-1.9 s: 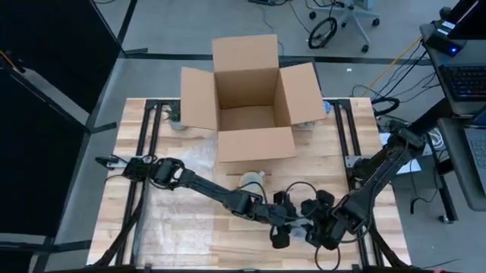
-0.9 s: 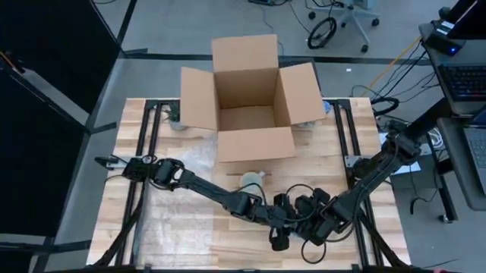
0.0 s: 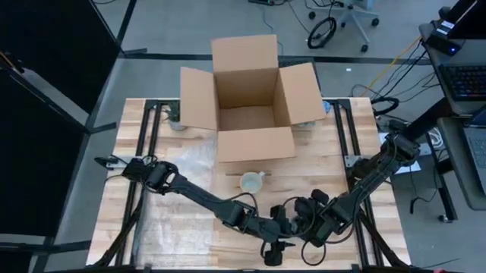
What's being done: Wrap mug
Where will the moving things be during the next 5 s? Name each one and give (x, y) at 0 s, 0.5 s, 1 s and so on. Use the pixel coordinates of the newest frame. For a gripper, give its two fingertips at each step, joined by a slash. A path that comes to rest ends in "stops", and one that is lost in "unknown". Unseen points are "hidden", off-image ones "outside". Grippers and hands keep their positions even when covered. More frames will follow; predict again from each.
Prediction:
bubble wrap sheet: (299, 229) (299, 229) (301, 229) (303, 229) (305, 228) (309, 228) (308, 227) (303, 226) (300, 223) stops
left gripper: (295, 245)/(298, 224) (299, 232)/(299, 220) (299, 227)/(299, 223) (298, 227)/(298, 223) (297, 227)/(297, 222) stops
right gripper: (291, 216)/(289, 220) (291, 216)/(289, 220) (295, 212)/(291, 223) (301, 214)/(297, 225) (306, 215)/(303, 228) (324, 225)/(320, 238) (312, 234)/(309, 243) (299, 235)/(297, 242) (305, 236)/(303, 246) (304, 230)/(301, 243) (298, 221)/(293, 235)

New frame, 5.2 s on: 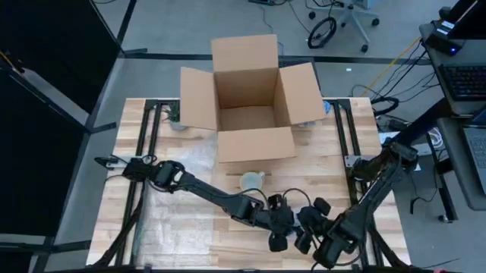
patterned mug: (294, 226) (295, 228) (291, 229) (285, 230) (279, 230) (277, 229) (277, 226) (274, 201) (252, 107) (248, 109) (246, 120)
bubble wrap sheet: (296, 225) (298, 227) (293, 229) (286, 231) (281, 232) (278, 231) (279, 231) (277, 210) (251, 115) (246, 111) (244, 120)
left gripper: (293, 227)/(293, 222) (295, 228)/(295, 223) (291, 228)/(291, 224) (284, 228)/(284, 224) (278, 228)/(278, 223) (273, 229)/(273, 220) (261, 225)/(260, 209) (240, 206)/(237, 187) (223, 166)/(219, 153) (220, 154)/(214, 142) (220, 154)/(215, 142)
right gripper: (295, 217)/(290, 231) (301, 220)/(296, 233) (295, 220)/(291, 229) (287, 219)/(284, 226) (281, 219)/(279, 224) (278, 218)/(276, 224) (278, 214)/(277, 219) (277, 187)/(277, 192) (263, 99)/(262, 105) (250, 101)/(249, 107) (243, 111)/(242, 119)

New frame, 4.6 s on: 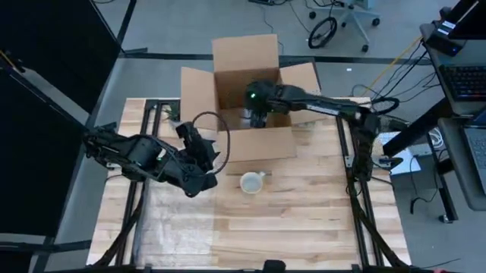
white mug: (251, 183) (251, 183) (251, 183) (251, 183) (251, 183) (251, 183) (251, 183) (251, 183) (253, 183) (263, 182) (273, 185)
left gripper: (219, 153)/(214, 141) (220, 154)/(215, 142) (220, 155)/(215, 143) (219, 161)/(214, 149) (214, 182)/(209, 168) (210, 202)/(204, 187) (207, 219)/(200, 203) (207, 222)/(200, 208) (207, 225)/(200, 214) (200, 230)/(196, 224) (206, 235)/(204, 232)
right gripper: (247, 106)/(246, 111) (242, 112)/(242, 121) (248, 107)/(248, 118) (256, 106)/(255, 120) (258, 136)/(258, 151) (260, 166)/(261, 183) (261, 190)/(263, 208) (258, 191)/(259, 209) (256, 192)/(257, 207) (261, 188)/(261, 197) (268, 189)/(268, 194)

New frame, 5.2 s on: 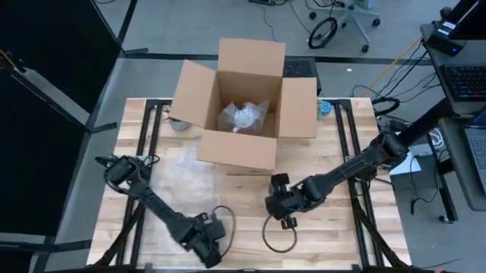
white mug: (278, 189) (286, 195) (262, 204) (260, 203) (254, 196) (245, 192) (242, 192) (240, 192) stops
bubble wrap sheet: (183, 204) (207, 205) (209, 205) (223, 202) (229, 202) stops
left gripper: (215, 237)/(213, 234) (255, 231)/(254, 221) (217, 228)/(215, 221) (236, 223)/(235, 220) (230, 221)/(227, 212) (216, 216)/(210, 206) (215, 219)/(211, 214) (219, 227)/(217, 224) (231, 236)/(228, 228) (242, 223)/(239, 211) (237, 207)/(235, 199)
right gripper: (272, 193)/(273, 197) (279, 199)/(280, 203) (256, 209)/(257, 213) (253, 208)/(255, 213) (246, 201)/(248, 205) (237, 197)/(239, 201) (234, 195)/(238, 204) (246, 203)/(248, 217) (260, 221)/(262, 230) (262, 226)/(263, 231) (260, 227)/(261, 231)

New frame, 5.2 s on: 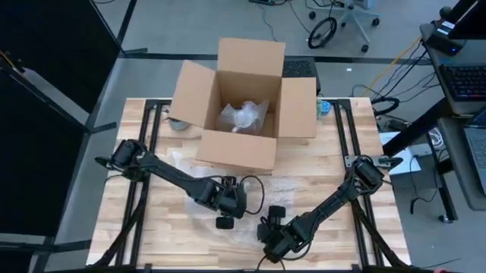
white mug: (235, 192) hidden hidden hidden hidden (208, 199) stops
left gripper: (233, 201)/(232, 195) (221, 200)/(221, 196) (213, 201)/(213, 197) (214, 205)/(214, 200) (209, 205)/(207, 201) (202, 206)/(198, 201) (195, 210)/(187, 200) (196, 212)/(188, 202) (196, 212)/(188, 202) (193, 210)/(184, 198) (188, 208)/(178, 191)
right gripper: (260, 227)/(260, 231) (260, 227)/(261, 231) (265, 227)/(266, 231) (273, 227)/(273, 231) stops

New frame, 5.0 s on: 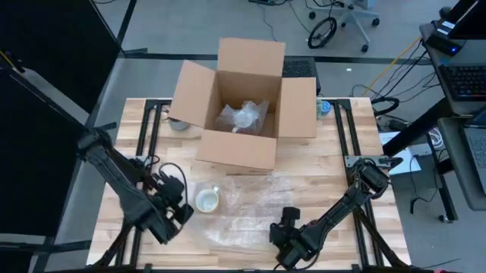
bubble wrap sheet: (227, 204) (227, 204) (227, 204) (227, 204) (228, 205) (231, 205) (236, 205) (240, 209) stops
left gripper: (188, 208)/(178, 191) (194, 195)/(183, 181) (193, 193)/(182, 180) (189, 189)/(183, 183) (193, 190)/(190, 186) (215, 200)/(213, 197) (238, 216)/(237, 212) (249, 227)/(249, 217) (234, 221)/(230, 205) (205, 206)/(194, 187) (193, 195)/(181, 180)

